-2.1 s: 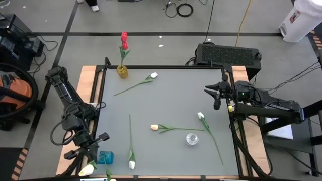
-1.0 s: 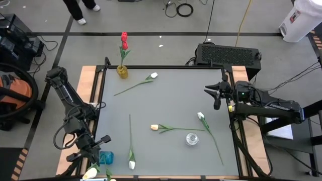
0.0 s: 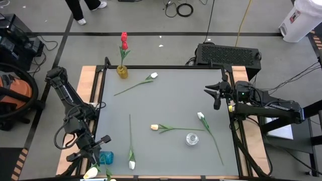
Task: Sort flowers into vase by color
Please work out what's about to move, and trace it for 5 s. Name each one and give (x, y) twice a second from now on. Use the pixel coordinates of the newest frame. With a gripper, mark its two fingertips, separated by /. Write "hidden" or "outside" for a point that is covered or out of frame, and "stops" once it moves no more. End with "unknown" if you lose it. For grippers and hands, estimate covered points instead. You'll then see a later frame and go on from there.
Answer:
pale yellow tulip: (93, 170) (95, 169) (102, 168) (101, 166) stops
robot's left gripper: (98, 167)/(96, 168) (100, 166)/(98, 167) (103, 164)/(95, 169) (103, 162)/(96, 167) (103, 155)/(96, 161) (114, 142)/(109, 149) (124, 118)/(122, 125) (129, 104)/(130, 111) (134, 88)/(135, 94) (143, 91)/(145, 96) (140, 86)/(142, 91)

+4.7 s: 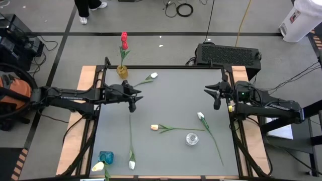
robot's left gripper: (141, 92)/(143, 97) (140, 80)/(143, 85) (140, 79)/(142, 84) (140, 80)/(142, 85) (141, 83)/(143, 87) (142, 88)/(144, 93) stops
robot's right gripper: (204, 90)/(205, 87) (204, 90)/(205, 87) (204, 90)/(205, 88) (204, 89)/(205, 87) (203, 89)/(204, 87) (194, 90)/(194, 88) (185, 95)/(186, 91) (177, 104)/(178, 97) (172, 112)/(172, 104) (171, 119)/(171, 111) (168, 127)/(168, 119)

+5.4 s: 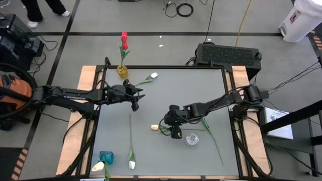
peach tulip: (170, 128) (170, 128) (170, 128) (170, 128) (170, 128) (169, 129) (168, 126) (169, 115) (181, 103) (195, 97) (195, 96)
robot's right gripper: (167, 129)/(167, 121) (167, 129)/(166, 122) (168, 130)/(168, 123) (169, 131)/(169, 125) (169, 129)/(169, 127) (169, 130)/(169, 130) (167, 127)/(167, 127) (170, 112)/(170, 112) (181, 102)/(181, 102) (199, 94)/(199, 94) (198, 98)/(198, 98)

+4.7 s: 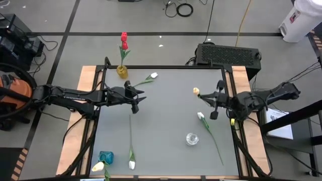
peach tulip: (200, 97) (192, 96) (185, 96) (173, 96) (158, 99) (151, 102) stops
robot's left gripper: (144, 92)/(146, 97) (148, 89)/(149, 95) (150, 96)/(150, 103) (150, 96)/(150, 103) (150, 96)/(150, 103) (150, 98)/(149, 105) (150, 98)/(149, 104) (150, 99)/(149, 106) (150, 100)/(149, 107) (152, 101)/(152, 105) (152, 103)/(152, 103)
robot's right gripper: (199, 96)/(199, 96) (197, 99)/(197, 99) (190, 96)/(190, 96) (172, 96)/(172, 96) (156, 100)/(156, 100) (149, 102)/(149, 102) stops

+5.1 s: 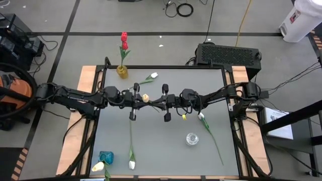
peach tulip: (149, 102) (144, 101) (135, 100) (121, 100) (114, 100) (112, 100) (108, 105) (104, 112) (99, 119) (93, 120) (87, 121)
robot's left gripper: (152, 103)/(152, 103) (150, 101)/(150, 101) (140, 101)/(140, 102) (125, 100)/(125, 100) (116, 101)/(116, 102) (116, 100)/(116, 101) (116, 100)/(116, 100) (113, 109)/(113, 109) (103, 121)/(103, 121) (82, 121)/(82, 121) (83, 122)/(83, 122)
robot's right gripper: (149, 103)/(149, 103) (149, 104)/(149, 102) (149, 105)/(149, 102) (150, 111)/(150, 108) (170, 105)/(169, 102) (208, 100)/(208, 97) (206, 106)/(206, 103) stops

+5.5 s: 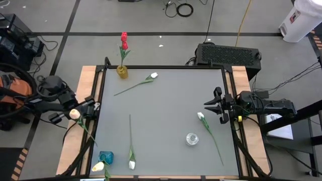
peach tulip: (81, 123) (81, 125) (80, 127) (80, 128) (81, 132) (85, 136) (89, 139) (92, 140) (93, 140) (93, 141) (92, 143)
robot's left gripper: (83, 125)/(83, 125) (84, 128)/(84, 128) (81, 127)/(80, 127) (80, 130)/(80, 130) (82, 134)/(82, 134) (87, 140)/(86, 140) (90, 141)/(89, 141) (93, 142)/(93, 143) (94, 143)/(93, 143) (96, 142)/(91, 144) (93, 145)/(85, 147)

